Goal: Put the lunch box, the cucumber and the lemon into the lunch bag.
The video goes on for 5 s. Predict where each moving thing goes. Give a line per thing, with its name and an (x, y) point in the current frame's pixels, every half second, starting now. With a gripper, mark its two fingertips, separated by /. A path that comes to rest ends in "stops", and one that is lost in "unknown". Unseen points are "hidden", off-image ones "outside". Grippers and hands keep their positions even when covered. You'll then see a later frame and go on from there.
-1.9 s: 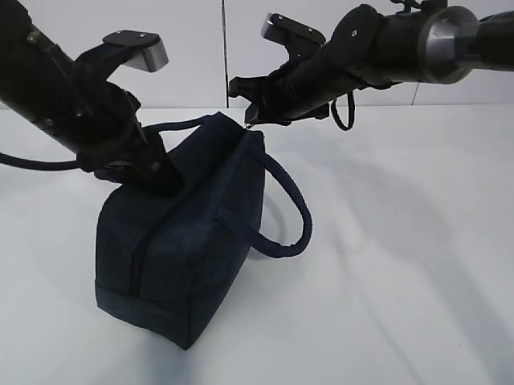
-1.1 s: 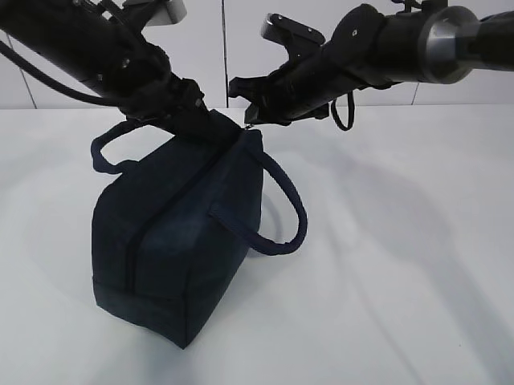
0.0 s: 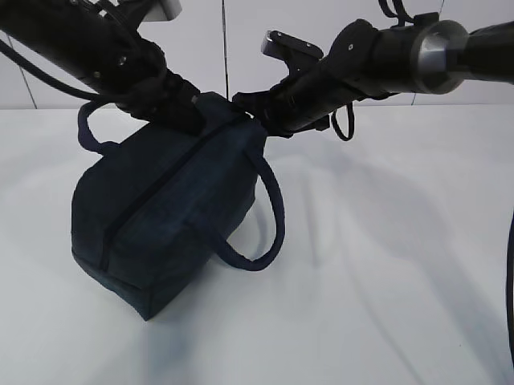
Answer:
navy fabric lunch bag: (167, 201) (165, 205) (164, 208) (162, 207) (154, 204) (147, 201) stops
robot's left gripper: (204, 126)/(204, 126) (203, 127)/(203, 128) (205, 135)/(205, 135) (198, 133)/(201, 133) (145, 140)/(165, 141) (120, 131)/(144, 133) (36, 127)/(67, 135) outside/(15, 115) outside outside outside
robot's right gripper: (257, 132)/(257, 132) (256, 142)/(256, 142) (252, 122)/(252, 122) (245, 104)/(265, 103) (264, 91)/(284, 86) (279, 86)/(301, 82) (285, 29)/(320, 28) (326, 4)/(369, 6) (424, 46)/(473, 43) outside outside

